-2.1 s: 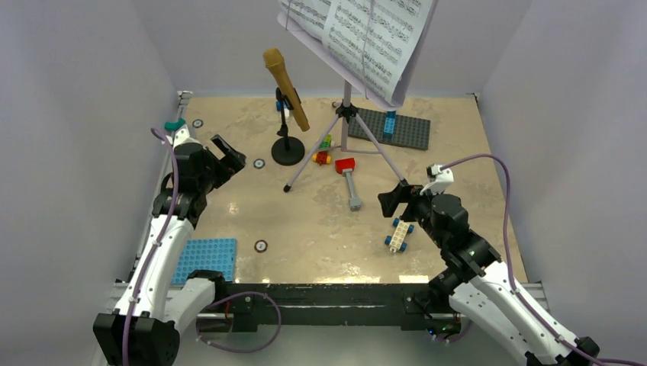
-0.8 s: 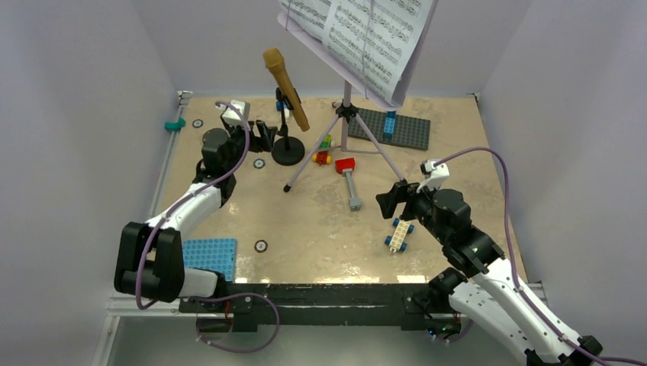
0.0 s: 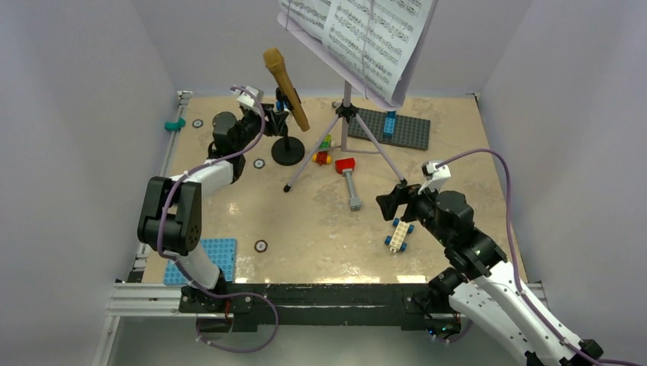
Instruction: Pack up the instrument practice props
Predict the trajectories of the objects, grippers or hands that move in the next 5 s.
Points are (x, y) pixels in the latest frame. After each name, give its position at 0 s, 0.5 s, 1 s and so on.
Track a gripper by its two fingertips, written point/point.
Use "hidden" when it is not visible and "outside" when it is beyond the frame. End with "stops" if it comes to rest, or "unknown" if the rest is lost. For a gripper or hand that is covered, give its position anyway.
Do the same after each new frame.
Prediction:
gold microphone: (286, 88) (283, 83) (273, 83) (264, 109) (274, 143) (296, 167) (298, 163) (303, 165) stops
black microphone stand with round base: (287, 140) (286, 138) (280, 137) (283, 161) (293, 195) (300, 222) (301, 205) stops
robot's left gripper: (274, 105)/(287, 112) (283, 101)/(287, 103) (277, 106)/(280, 107) (256, 105)/(259, 107) (280, 172)/(283, 174) (298, 182)/(301, 184) (297, 173)/(301, 174) (294, 172)/(306, 176) (265, 175)/(296, 185) (269, 180)/(294, 197) (282, 179)/(300, 195)
robot's right gripper: (377, 197)/(403, 192) (376, 197)/(402, 193) (377, 197)/(403, 192) (377, 197)/(403, 192) (360, 207)/(381, 197) (361, 210)/(381, 201) (364, 209)/(384, 200) (364, 210)/(385, 200) (366, 210)/(388, 200) stops

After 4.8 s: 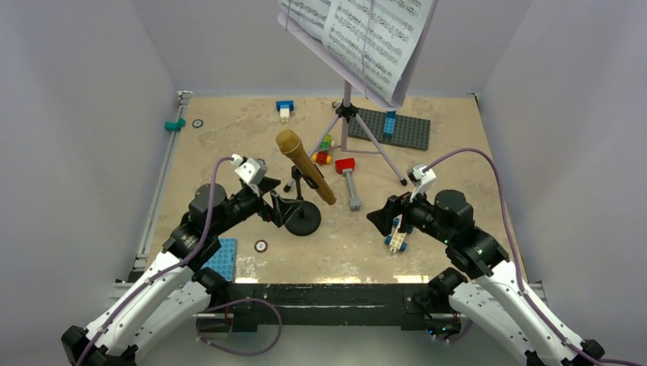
gold microphone: (303, 165) (303, 165) (301, 157) (309, 161) (311, 157) (303, 149) (312, 152) (321, 155) stops
black microphone stand with round base: (301, 208) (301, 208) (305, 214) (308, 214) (309, 209) (313, 206) (315, 208) stops
robot's left gripper: (281, 182)/(301, 200) (292, 174)/(305, 189) (302, 177)/(303, 178) (304, 184)/(305, 185) (306, 175)/(308, 176) (303, 172)/(304, 172) (306, 176)/(311, 176) (302, 178)/(329, 184) (294, 175)/(317, 184) (312, 180)/(328, 192) (318, 176)/(324, 181)
robot's right gripper: (368, 214)/(388, 203) (369, 215)/(390, 204) (370, 214)/(390, 203) (369, 213)/(390, 202) (369, 208)/(389, 199) (365, 206)/(386, 198) (363, 208)/(384, 201) (362, 216)/(381, 208) (353, 216)/(371, 208) (350, 214)/(367, 207) (347, 212)/(364, 206)

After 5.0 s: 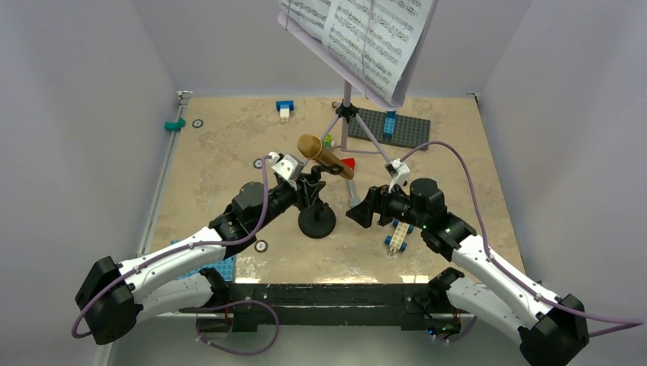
robot's right gripper: (347, 212)/(364, 206) (341, 209)/(355, 205) (333, 207)/(343, 205) (326, 208)/(334, 206) (325, 205)/(328, 205) (327, 206)/(330, 204) (327, 205)/(330, 202) (325, 207)/(329, 203) (325, 224)/(345, 205) (333, 217)/(347, 210) (326, 215)/(336, 210)

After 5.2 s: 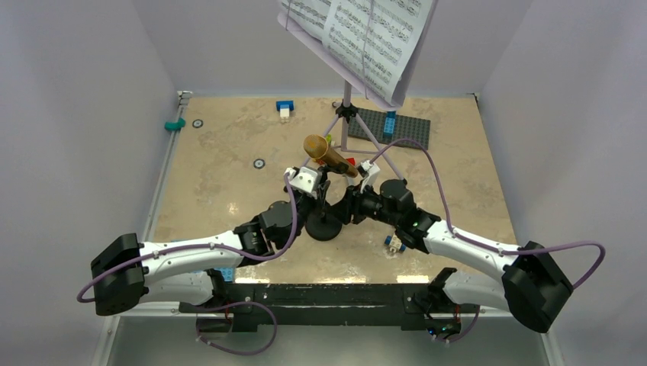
robot's right gripper: (327, 210)/(334, 206) (327, 208)/(328, 208) (327, 205)/(328, 205) (330, 225)/(351, 205) (331, 211)/(348, 206) (325, 210)/(332, 213) (322, 210)/(324, 212) (329, 212)/(333, 211) stops

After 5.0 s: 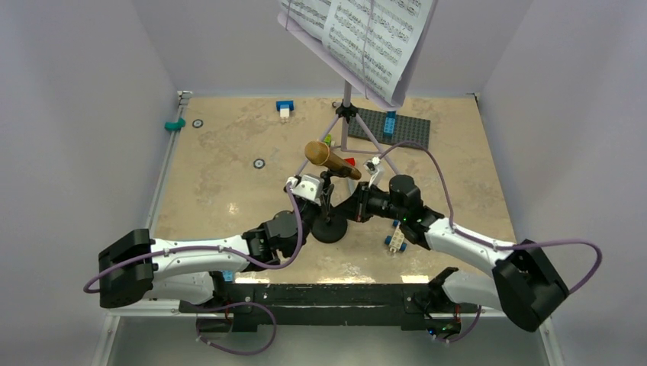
gold microphone: (330, 159) (330, 158) (330, 156) (333, 161) (339, 176) (342, 183) (339, 184) (339, 183) (339, 183) (338, 187) (337, 190)
robot's left gripper: (329, 184)/(333, 186) (331, 184)/(335, 185) (330, 184)/(334, 185) (333, 185)/(337, 186) (335, 197)/(338, 198) (336, 203)/(339, 205) (323, 202)/(337, 211) (313, 198)/(334, 213) (320, 190)/(339, 204) (332, 193)/(338, 197) (332, 200)/(338, 205)
robot's right gripper: (333, 211)/(333, 211) (333, 210)/(333, 209) (331, 211)/(333, 209) (348, 212)/(371, 201) (353, 217)/(374, 209) (353, 221)/(373, 212) (355, 221)/(375, 212) (357, 220)/(377, 212) (357, 219)/(378, 210) (358, 219)/(378, 210) (353, 211)/(373, 198)

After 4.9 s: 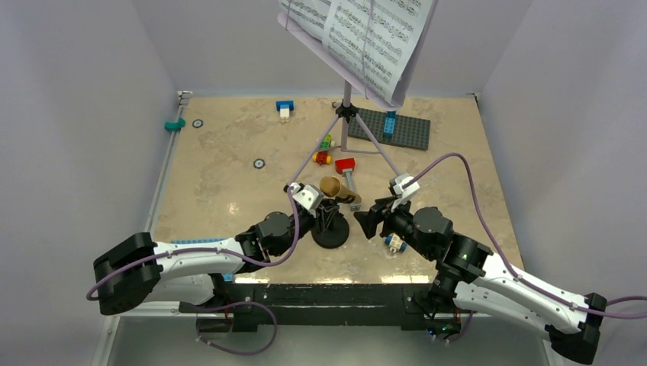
gold microphone: (338, 190) (336, 191) (338, 190) (338, 189) (338, 189) (348, 184) (370, 176) (379, 187) (383, 201) (378, 217) (365, 237)
robot's left gripper: (332, 200)/(338, 205) (331, 202)/(337, 207) (334, 203)/(340, 208) (335, 204)/(341, 209) (337, 204)/(342, 209) (337, 204)/(342, 209) (336, 205)/(341, 210) (330, 205)/(339, 212) (318, 203)/(336, 216) (321, 226)/(333, 239) (320, 223)/(335, 243)
robot's right gripper: (355, 213)/(374, 201) (345, 206)/(360, 188) (336, 206)/(348, 187) (335, 195)/(342, 184) (333, 191)/(340, 181) (342, 186)/(351, 177) (365, 175)/(376, 169) (374, 184)/(385, 179) (375, 195)/(386, 191) (369, 210)/(379, 206) (356, 230)/(363, 225)

